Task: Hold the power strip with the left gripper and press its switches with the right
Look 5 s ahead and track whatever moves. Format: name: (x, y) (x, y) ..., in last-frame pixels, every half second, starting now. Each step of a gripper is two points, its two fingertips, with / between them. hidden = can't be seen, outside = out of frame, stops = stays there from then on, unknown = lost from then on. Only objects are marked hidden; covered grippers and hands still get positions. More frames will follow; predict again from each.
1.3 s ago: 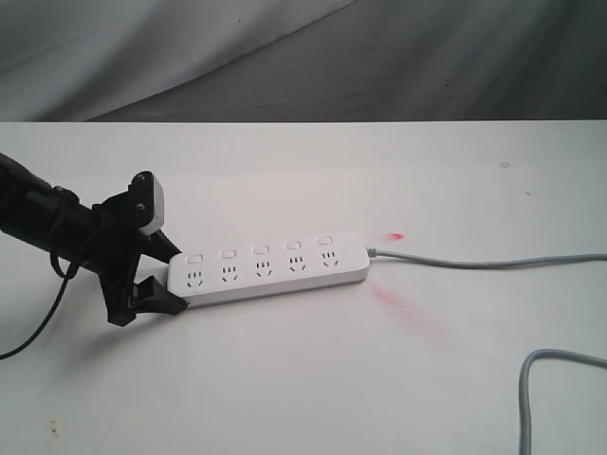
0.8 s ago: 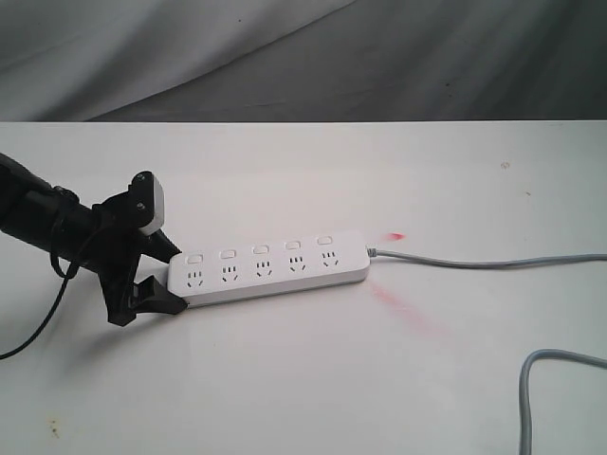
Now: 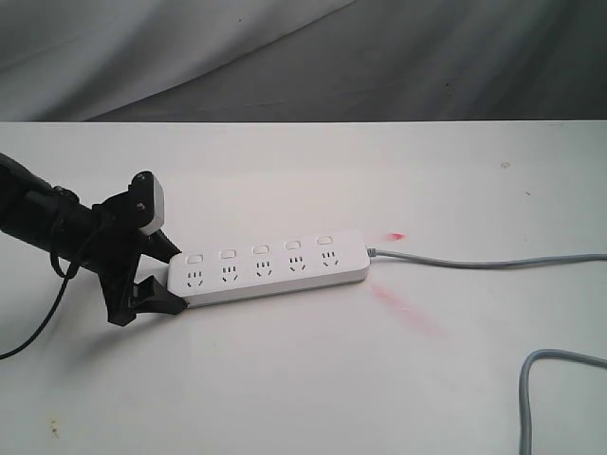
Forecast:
robot's left gripper: (147, 252)/(156, 297) (147, 252)/(156, 297) (149, 254)/(158, 299) (148, 242)/(160, 301) (91, 117)/(139, 177) outside outside outside outside outside outside

